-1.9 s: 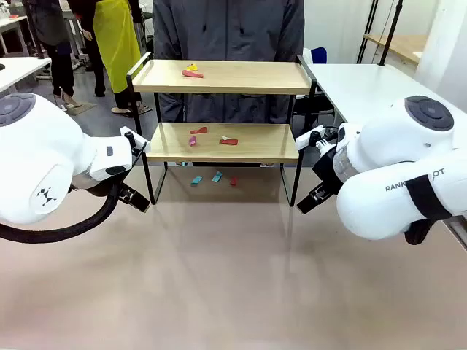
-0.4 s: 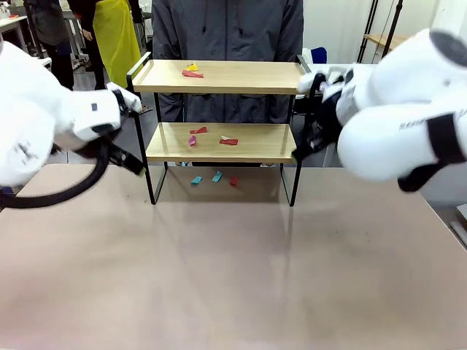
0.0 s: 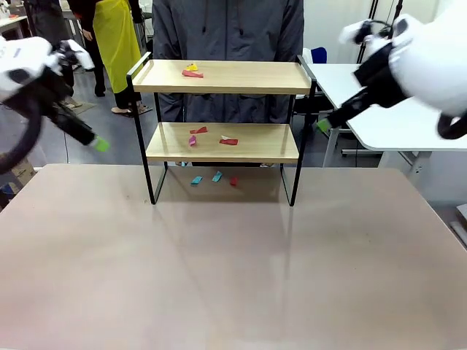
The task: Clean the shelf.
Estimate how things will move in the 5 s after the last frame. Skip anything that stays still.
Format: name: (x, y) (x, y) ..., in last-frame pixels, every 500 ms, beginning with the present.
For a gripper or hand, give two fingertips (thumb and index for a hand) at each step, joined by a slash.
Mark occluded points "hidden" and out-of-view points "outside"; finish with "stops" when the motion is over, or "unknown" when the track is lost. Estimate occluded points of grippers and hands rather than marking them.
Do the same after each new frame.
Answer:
robot's left gripper: (107, 150)/(91, 133) (50, 159)/(57, 138) (49, 164)/(56, 143) (43, 161)/(51, 143) (34, 141)/(42, 119) (33, 145)/(45, 125) (28, 139)/(42, 119) stops
robot's right gripper: (342, 113)/(318, 127) (397, 118)/(387, 134) (400, 121)/(390, 137) (416, 118)/(404, 132) (431, 112)/(422, 122) (433, 113)/(426, 121) (433, 110)/(427, 117) stops

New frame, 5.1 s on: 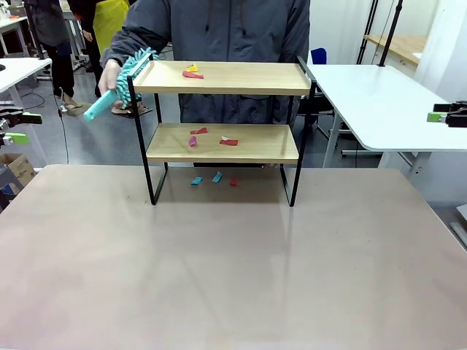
teal microfiber duster: (125, 82) (123, 81) (122, 80) (118, 82) (112, 82) (109, 84) (109, 86) (109, 86) (108, 86) stops
human hand on the left: (112, 88)/(104, 98) (110, 88)/(102, 98) (108, 88)/(100, 98) (104, 88)/(97, 98) (98, 89)/(91, 99) (95, 91)/(87, 100) (93, 93)/(87, 102) (93, 93)/(87, 102) (93, 93)/(86, 102) (91, 94)/(85, 103) (90, 96)/(83, 104)
robot's left gripper: (27, 140)/(41, 120) (27, 140)/(41, 120) (27, 140)/(41, 120) (24, 134)/(37, 114) (0, 57)/(4, 44) (6, 76)/(3, 65) (20, 90)/(14, 76) (32, 84)/(17, 70) (80, 102)/(51, 87) (87, 123)/(57, 109) (85, 125)/(75, 122)

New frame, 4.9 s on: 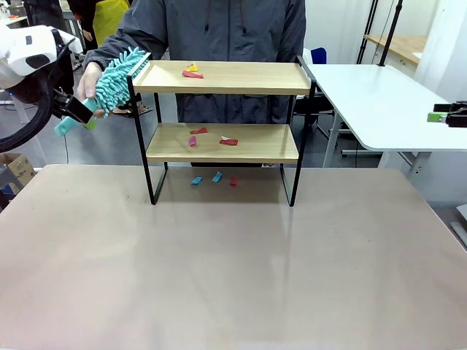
teal microfiber duster: (105, 87) (104, 88) (104, 93) (104, 98) (105, 99) (101, 98) (87, 109) (62, 142) (36, 175) (28, 200) (31, 215)
robot's left gripper: (89, 127)/(71, 119) (83, 127)/(72, 122) (73, 126)/(69, 125) (70, 127)/(67, 126) (72, 129)/(68, 127) (72, 129)/(68, 127) (24, 109)/(20, 106) outside outside outside outside

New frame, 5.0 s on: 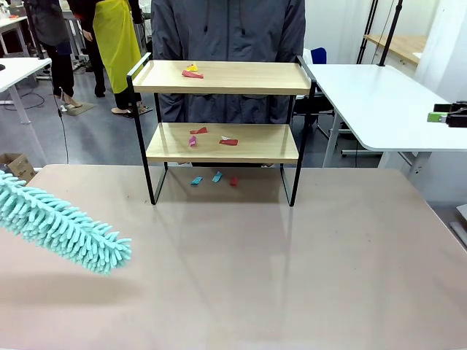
teal microfiber duster: (31, 215) (31, 215) (31, 215) (31, 215) (32, 215) (61, 199) (128, 165) (157, 159) (178, 158) (208, 142) (242, 133)
human hand on the right: outside (240, 117)/(239, 124) (235, 121)/(234, 130) (235, 121)/(234, 130) (236, 122)/(234, 131) (237, 117)/(235, 125) (240, 105)/(238, 112) (263, 120)/(265, 127) outside outside outside
robot's left gripper: outside outside outside outside outside outside (21, 157)/(24, 153) (64, 165)/(65, 161) (77, 165)/(77, 162) (141, 164)/(137, 161) (196, 158)/(192, 156)

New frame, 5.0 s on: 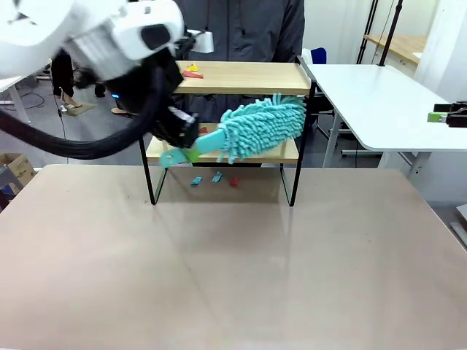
teal microfiber duster: (242, 133) (267, 131) (281, 134) (275, 141) (261, 142) (232, 142) (177, 141) (166, 139) (155, 137) (166, 119) (201, 131)
red twisted paper scrap: (198, 131) hidden (198, 131) (198, 131) hidden hidden hidden hidden (120, 172) stops
pink paper scrap: hidden (193, 141) hidden (193, 141) (193, 141) (193, 141) hidden hidden (139, 200) stops
robot's left gripper: (196, 158)/(192, 156) (239, 156)/(233, 155) (261, 162)/(255, 161) (259, 174)/(254, 173) (254, 175)/(248, 174) (222, 182)/(217, 182) (166, 180)/(160, 179) (134, 177)/(128, 176) (142, 174)/(135, 172) (148, 145)/(141, 144) (155, 156)/(150, 153)

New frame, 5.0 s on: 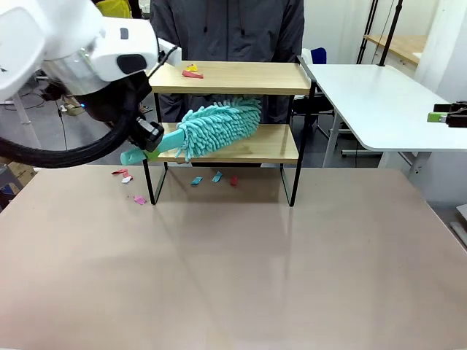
teal microfiber duster: (201, 131) (161, 161) (120, 191) (89, 219) (89, 220) (89, 220) (89, 220) (89, 220) (95, 211) (111, 189) (127, 167)
human hand on the right: outside outside outside outside outside outside (224, 58)/(219, 57) (219, 59)/(213, 63) stops
robot's left gripper: (155, 156)/(150, 153) (129, 171)/(127, 168) (24, 183)/(25, 179) outside outside outside outside outside outside outside outside

